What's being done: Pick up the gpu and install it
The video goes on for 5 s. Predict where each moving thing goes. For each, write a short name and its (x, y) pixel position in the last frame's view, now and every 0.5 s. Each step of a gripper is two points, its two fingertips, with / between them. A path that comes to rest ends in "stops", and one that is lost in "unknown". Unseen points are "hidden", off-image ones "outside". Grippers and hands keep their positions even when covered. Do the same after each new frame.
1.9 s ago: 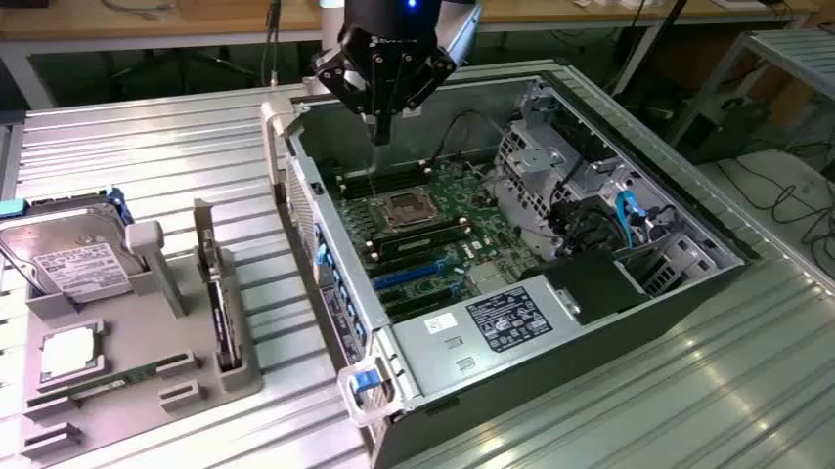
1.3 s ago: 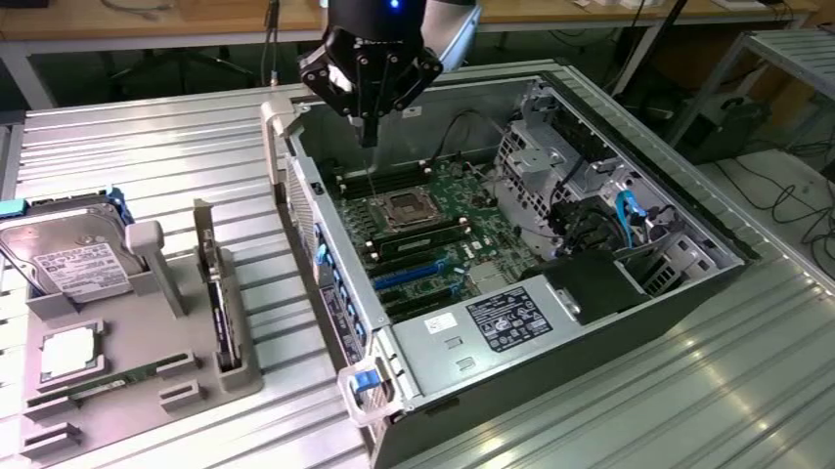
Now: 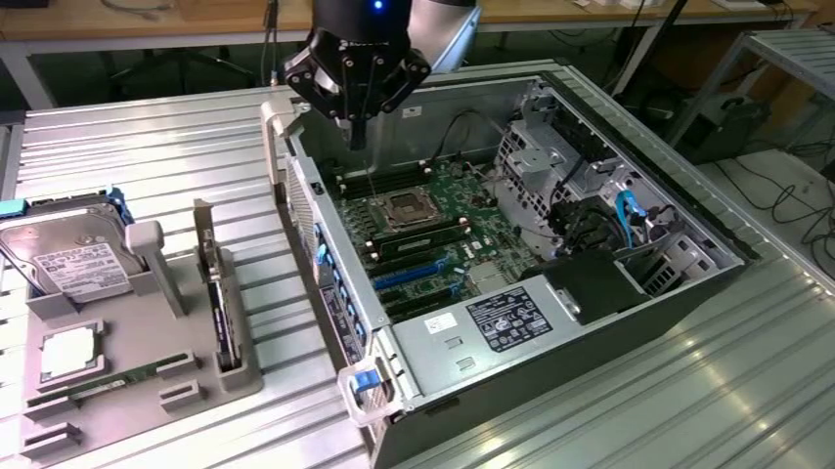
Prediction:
gripper: (357, 144)/(357, 144) (354, 145)/(353, 145) (348, 146)/(348, 146) (344, 147)/(343, 147) (340, 148)/(339, 148) (337, 149)/(336, 149) (333, 150)/(333, 150) (329, 151)/(328, 152) (324, 153)/(323, 153) (319, 154)/(319, 154) (314, 156)/(313, 156)

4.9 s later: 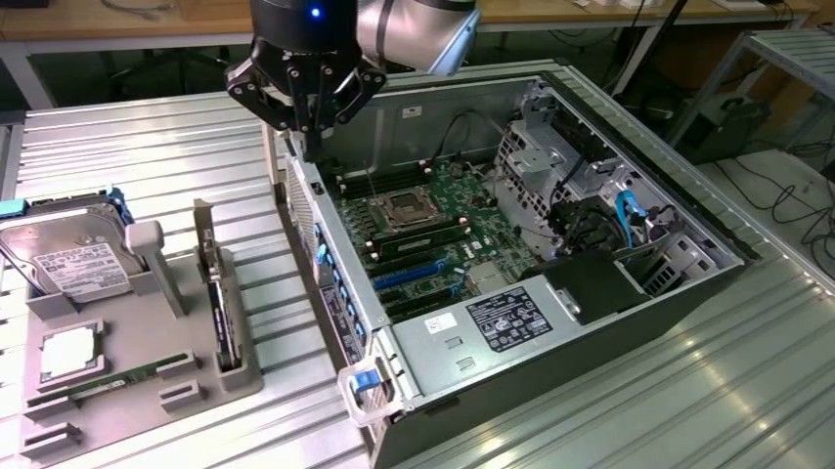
gripper: (315, 155)/(314, 155) (310, 157)/(309, 157) (305, 158)/(304, 158) (300, 160)/(299, 160) (295, 162)/(294, 162) (290, 164)/(290, 164) (286, 165)/(285, 165) (281, 167)/(280, 167) (276, 169)/(275, 169) (270, 172)/(269, 172) (263, 176)/(262, 176)

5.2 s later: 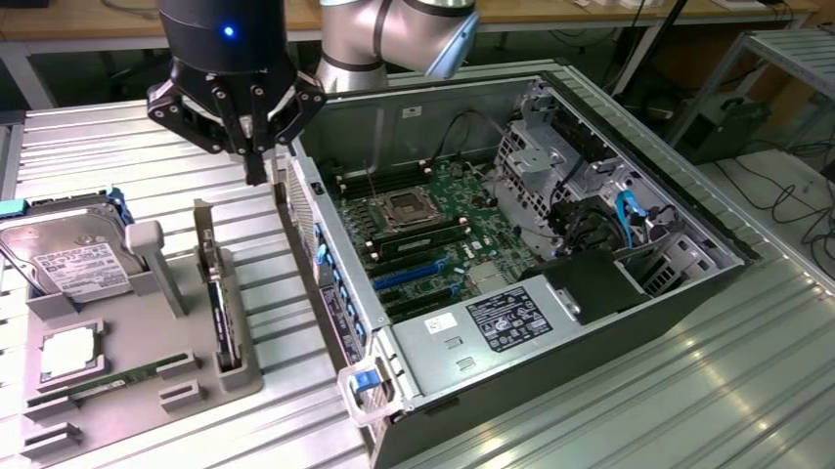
gripper: (259, 177)/(259, 177) (252, 180)/(251, 180) (243, 183)/(242, 183) (233, 186)/(232, 187) (224, 189)/(224, 190) (216, 192)/(215, 192) (204, 195)/(204, 195) (193, 199)/(193, 199) (183, 202)/(182, 202) stops

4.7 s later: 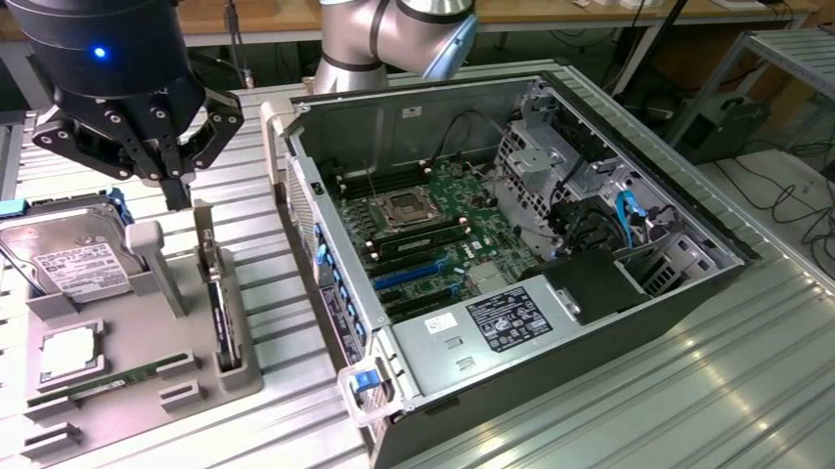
gripper: (182, 202)/(182, 202) (182, 202)/(181, 202) (199, 199)/(163, 205) (213, 194)/(146, 205) (222, 190)/(133, 204) (222, 190)/(133, 205) (222, 191)/(134, 207) (224, 198)/(136, 214) (225, 204)/(138, 221) (225, 207)/(139, 225) (226, 211)/(140, 229)

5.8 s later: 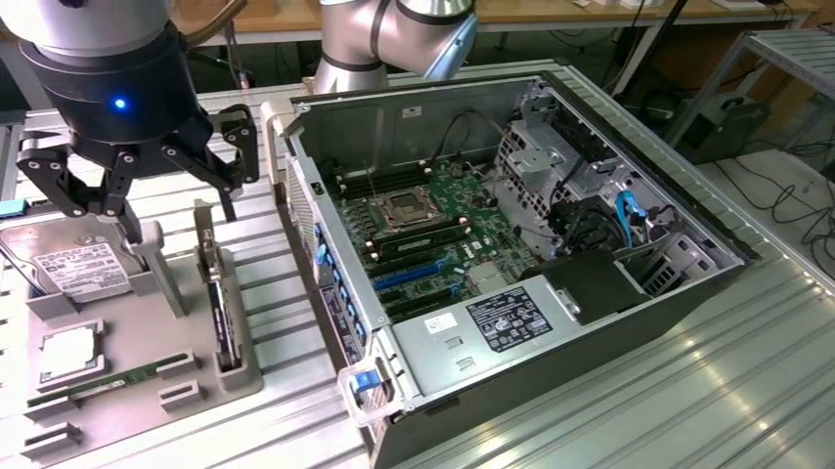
gripper: (227, 216)/(142, 235) (228, 218)/(143, 238) (229, 222)/(145, 242) (230, 227)/(146, 247) (231, 231)/(147, 251) (232, 233)/(149, 253) (232, 235)/(150, 255) (233, 238)/(151, 259) (234, 242)/(152, 264) (237, 246)/(156, 267) (238, 249)/(157, 270)

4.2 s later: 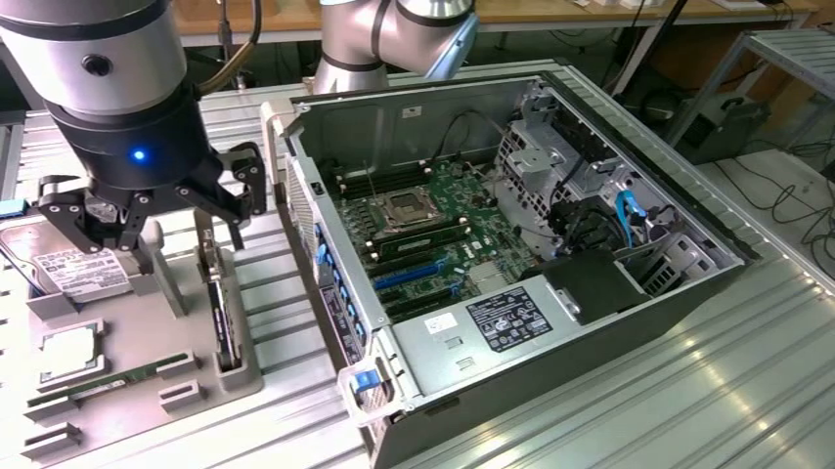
gripper: (235, 244)/(153, 265) (238, 248)/(157, 269) (238, 250)/(158, 271) (240, 253)/(158, 275) (244, 255)/(156, 279) (249, 252)/(148, 280) (250, 255)/(149, 282) (242, 264)/(164, 285) (240, 268)/(169, 288) (242, 274)/(172, 293) (242, 276)/(174, 295)

